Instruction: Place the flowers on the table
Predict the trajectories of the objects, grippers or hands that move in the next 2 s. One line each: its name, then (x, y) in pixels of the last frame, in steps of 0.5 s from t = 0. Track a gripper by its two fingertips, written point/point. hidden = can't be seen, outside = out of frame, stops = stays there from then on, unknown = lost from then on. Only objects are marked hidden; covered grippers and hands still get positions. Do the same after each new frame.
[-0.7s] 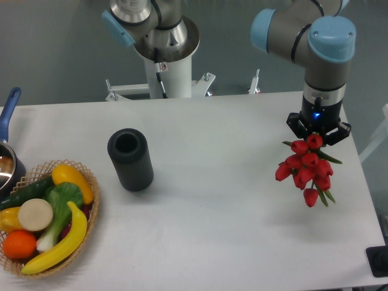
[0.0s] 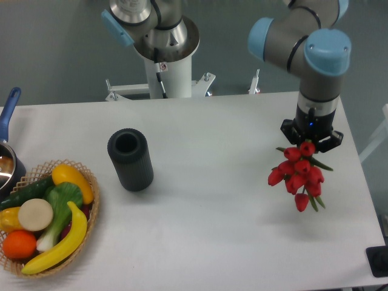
bouquet of red tulips: (300, 173) (272, 192) (255, 202) (239, 196) (230, 191)
black robot gripper: (306, 149)/(314, 151) (281, 169)/(289, 172) (259, 178)/(276, 185) (266, 173)/(296, 183) (272, 169)/(310, 181)

